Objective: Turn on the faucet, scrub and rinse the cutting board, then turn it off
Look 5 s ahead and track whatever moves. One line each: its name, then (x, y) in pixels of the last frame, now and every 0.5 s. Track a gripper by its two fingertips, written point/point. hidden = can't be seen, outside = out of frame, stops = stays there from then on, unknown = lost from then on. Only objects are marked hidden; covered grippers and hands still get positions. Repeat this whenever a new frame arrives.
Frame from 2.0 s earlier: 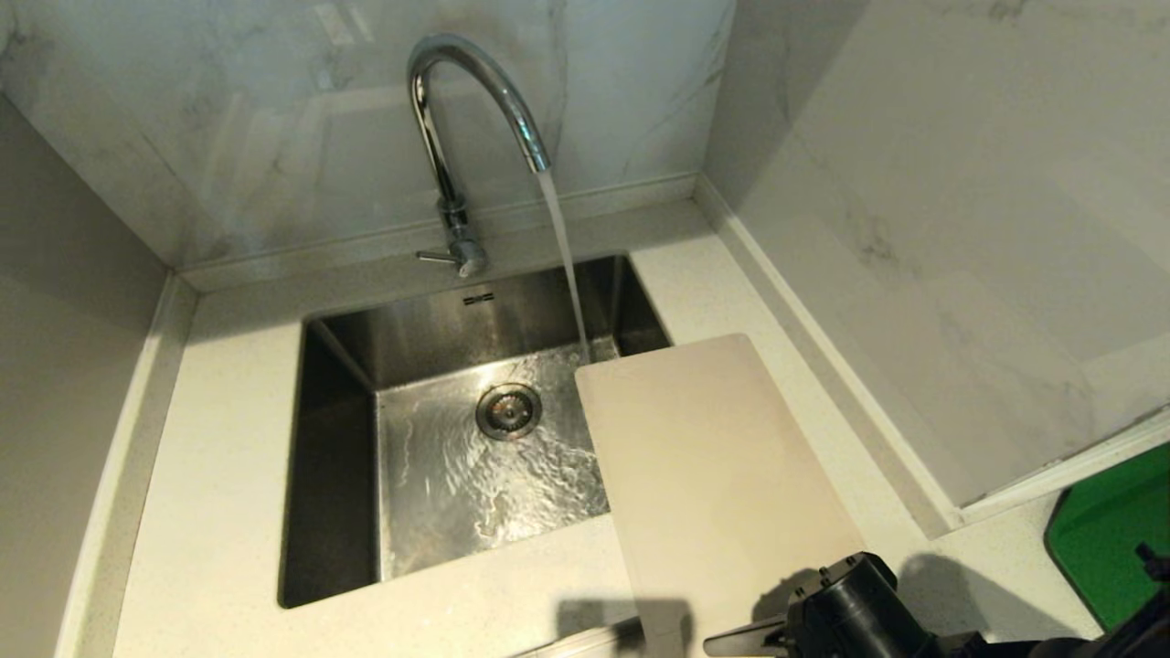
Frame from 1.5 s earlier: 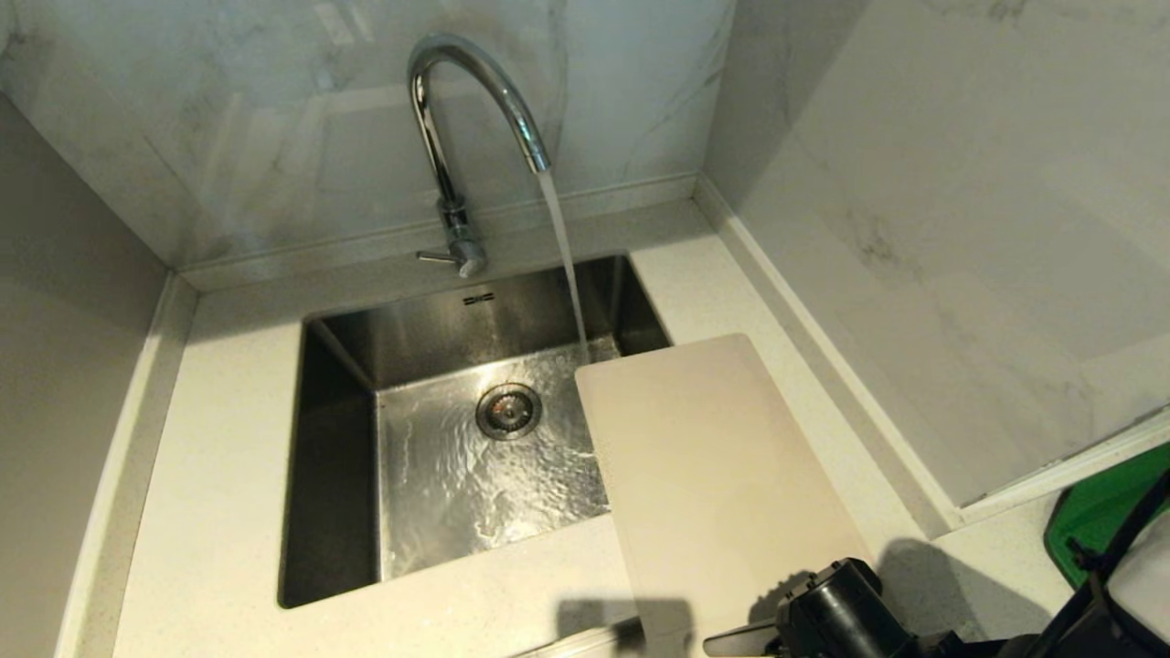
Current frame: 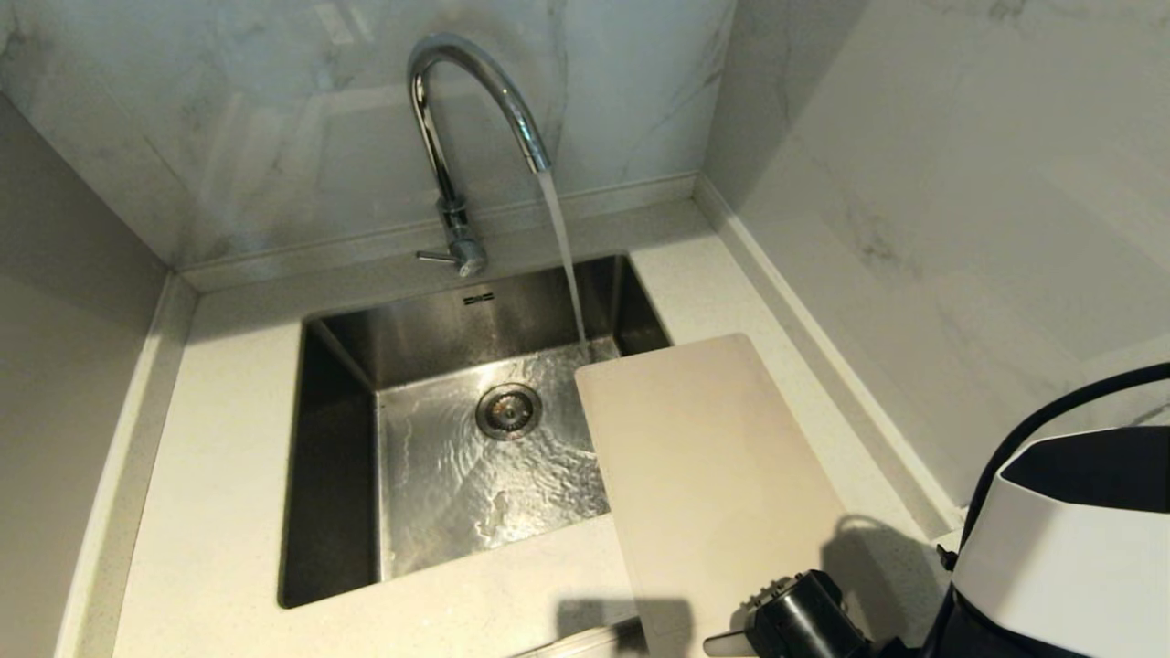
beige cutting board: (715, 501) (715, 502) (718, 521) (738, 521) (757, 521) (780, 522) (810, 523) (841, 525) (865, 528) (880, 533) (892, 542)
robot's right gripper: outside/(772, 653) outside/(768, 654) outside outside outside outside (857, 656)/(852, 638) (917, 622)/(910, 606) (954, 599)/(948, 586) (971, 596)/(966, 583) (999, 607)/(993, 593)

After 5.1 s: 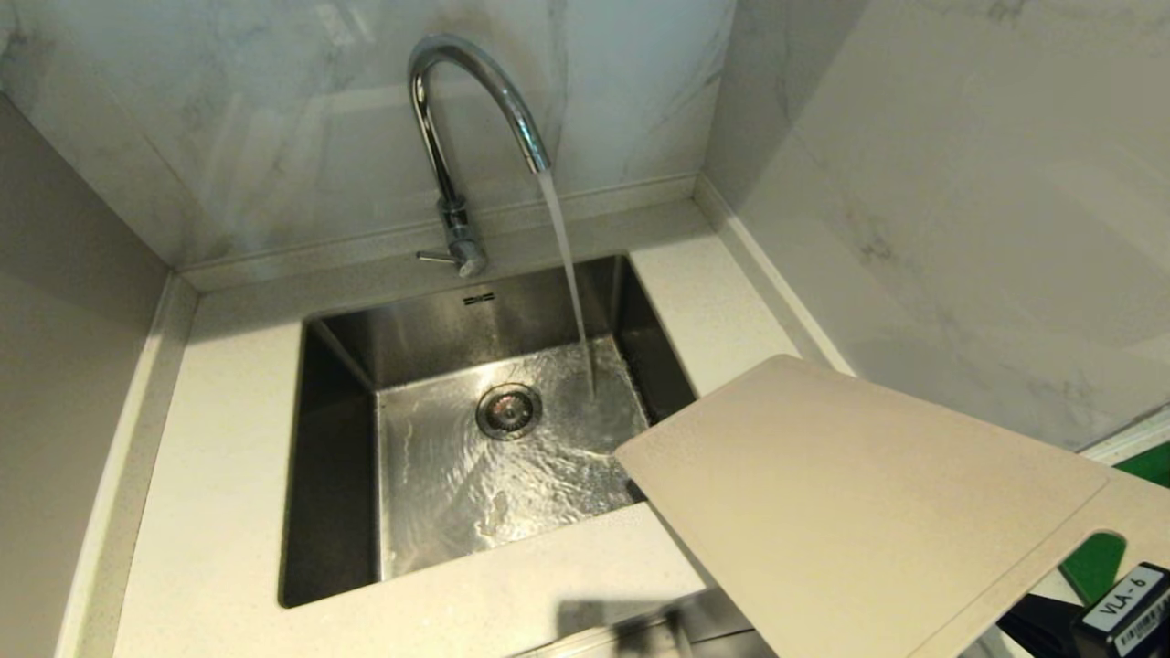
beige cutting board: (894, 543) (894, 539) (898, 543) (901, 547) (901, 547) (906, 551) (916, 565) (922, 565) (923, 547) (924, 528) (919, 511)
yellow and green sponge: hidden hidden hidden hidden hidden hidden (48, 292) (101, 245) (114, 249) (127, 254) (133, 256)
robot's left gripper: outside outside outside outside outside outside (26, 233)/(28, 233) (115, 226)/(117, 226) (136, 239)/(138, 239) stops
robot's right gripper: (1000, 607)/(994, 593) (1001, 604)/(995, 591) (1005, 608)/(998, 595) (1010, 612)/(1004, 599) (1011, 610)/(1005, 597) (1017, 624)/(1010, 611) (1034, 642)/(1027, 629) (1061, 643)/(1054, 629) (1041, 575)/(1033, 562) (1044, 545)/(1035, 532) (1032, 533)/(1023, 520)

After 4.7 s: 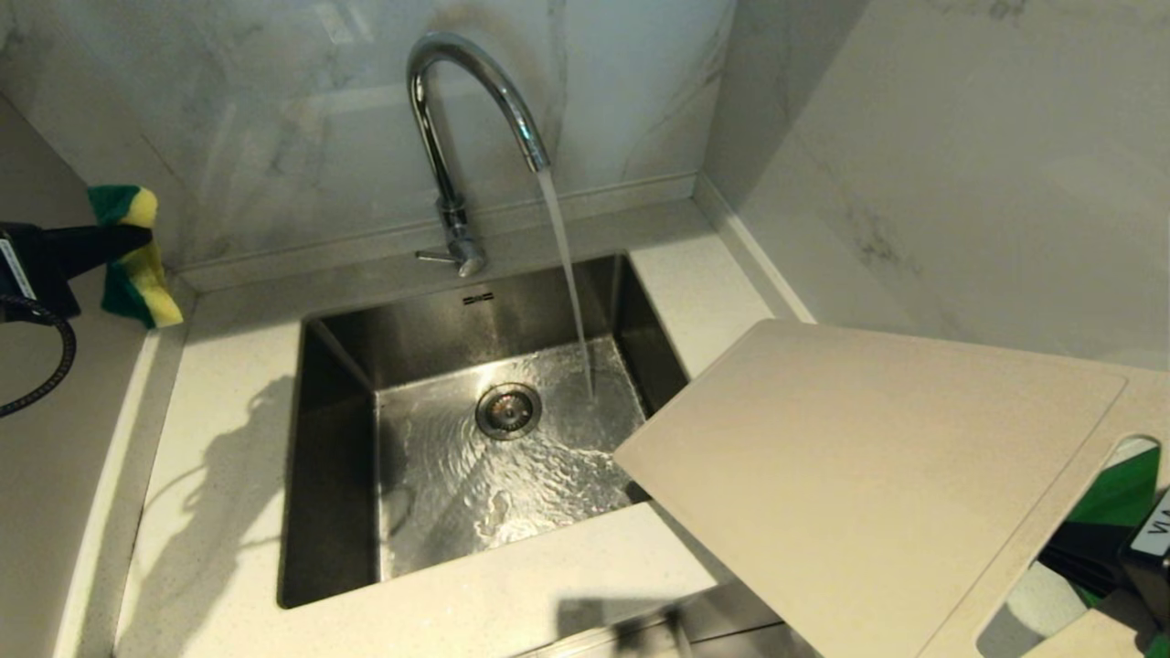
beige cutting board: (925, 519) (913, 503) (899, 489) (866, 477) (748, 468) (644, 459) (598, 442) (574, 430) (575, 401) (573, 383) (564, 372)
yellow and green sponge: (133, 256) (134, 256) (140, 259) (143, 261) (145, 259) (147, 258) (155, 261) (155, 260) (155, 260) (160, 263) (165, 266)
robot's left gripper: (141, 242)/(143, 242) (142, 242)/(144, 243) (149, 245)/(151, 246) (151, 247)/(153, 247) (152, 245)/(154, 245) (155, 243)/(157, 243) (165, 247)/(167, 247) (164, 245)/(166, 246) (165, 245)/(167, 246) (170, 248)/(172, 248) (176, 252)/(178, 252)
robot's right gripper: (1037, 542)/(1028, 529) (1022, 524)/(1013, 512) (985, 507)/(975, 496) (958, 489)/(947, 479) (843, 459)/(833, 452) (736, 429)/(725, 424) (686, 411)/(676, 407) (657, 400)/(648, 397) (649, 377)/(641, 375) (648, 355)/(641, 353) (633, 352)/(626, 349)

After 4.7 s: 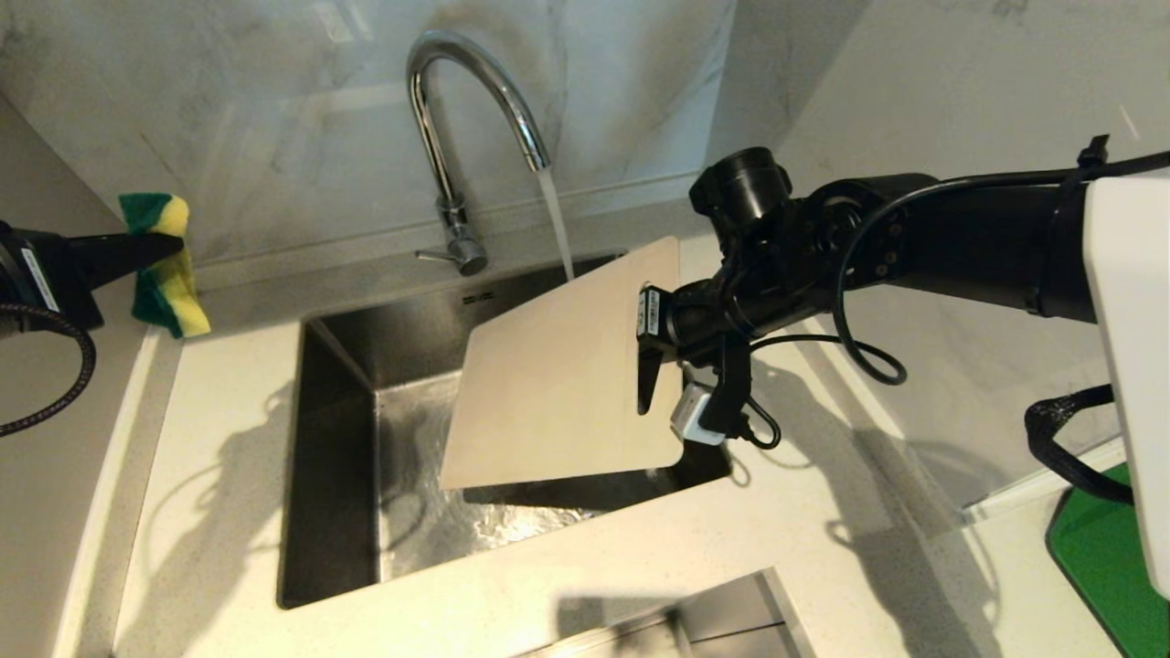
beige cutting board: (572, 378) (559, 369) (546, 359) (544, 364) (537, 361) (519, 358) (502, 362) (499, 364) (504, 363) (510, 358) (514, 351)
yellow and green sponge: (163, 265) (166, 267) (170, 268) (171, 269) (196, 292) (280, 278) (411, 268) (482, 296) (473, 315) (415, 343) (360, 373)
robot's left gripper: (172, 250)/(175, 250) (178, 253)/(179, 253) (179, 253)/(181, 253) (179, 253)/(181, 253) (197, 269)/(199, 270) (282, 271)/(284, 271) (424, 245)/(426, 244) (503, 283)/(505, 282) (475, 300)/(477, 300) (414, 334)/(415, 334) (348, 368)/(349, 367)
robot's right gripper: (645, 357)/(638, 355) (629, 348)/(622, 346) (617, 343)/(611, 340) (615, 345)/(608, 342) (610, 347)/(604, 344) (602, 332)/(594, 329) (594, 339)/(586, 335) (591, 338)/(582, 334) (594, 337)/(585, 333) (596, 331)/(588, 328) (604, 323)/(596, 319)

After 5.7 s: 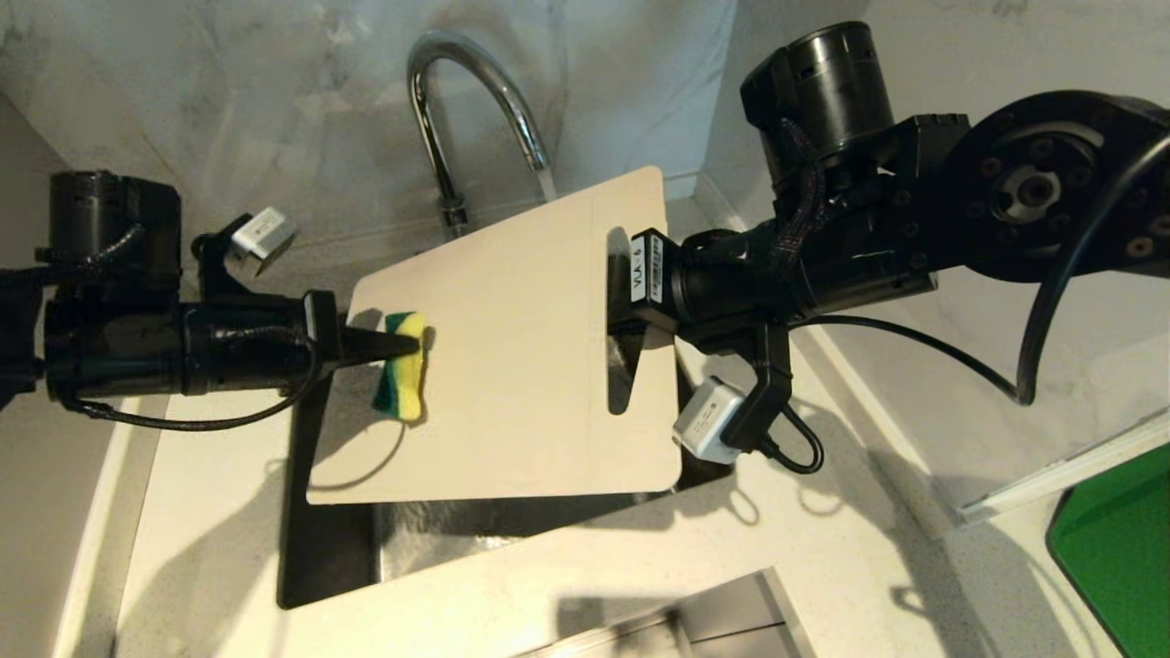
beige cutting board: (512, 353) (513, 353) (518, 354) (523, 358) (522, 361) (522, 366) (528, 377) (534, 389) stops
yellow and green sponge: (402, 366) (478, 399) (467, 443) (414, 455) (372, 448) (355, 430) (440, 371) (524, 312) (485, 334) (415, 377) (373, 386)
robot's left gripper: (407, 353)/(408, 352) (513, 382)/(515, 381) (477, 421)/(478, 420) (408, 454)/(409, 454) (337, 469)/(338, 468) (354, 407)/(355, 407) (463, 267)/(464, 266) (553, 284)/(554, 283) (492, 326)/(493, 325) (415, 368)/(416, 367) (373, 380)/(374, 379)
robot's right gripper: (607, 327)/(599, 324) (607, 328)/(599, 324) (608, 333)/(600, 329) (609, 333)/(601, 330) (610, 335)/(602, 331) (612, 344)/(605, 340) (610, 351)/(602, 347) (615, 360)/(608, 356) stops

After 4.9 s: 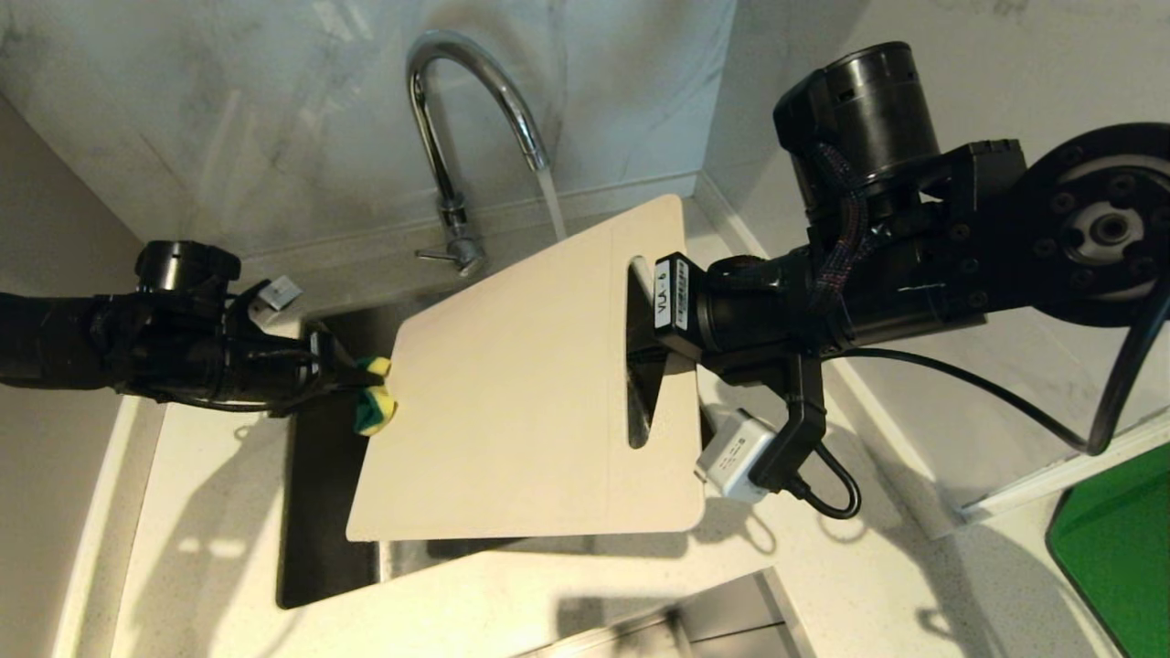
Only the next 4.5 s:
beige cutting board: (543, 387) (538, 420) (540, 429) (536, 404) (533, 384) (529, 378) (533, 377) (539, 375) (544, 372) (549, 368)
yellow and green sponge: (373, 397) (360, 339) (337, 319) (329, 311) (324, 305) (324, 305) (329, 310) (334, 314) stops
robot's left gripper: (373, 386)/(374, 385) (363, 310)/(364, 309) (335, 303)/(336, 302) (324, 287)/(324, 285) (329, 293)/(329, 292) (330, 293)/(331, 292) (337, 298)/(338, 296) (342, 301)/(342, 300) stops
robot's right gripper: (622, 354)/(615, 351) (627, 381)/(620, 377) (617, 396)/(610, 393) (616, 386)/(609, 384) (607, 363)/(601, 360) (604, 353)/(598, 350) (604, 352)/(598, 349) (609, 351)/(604, 349) (620, 346)/(614, 343) (620, 345)/(614, 342)

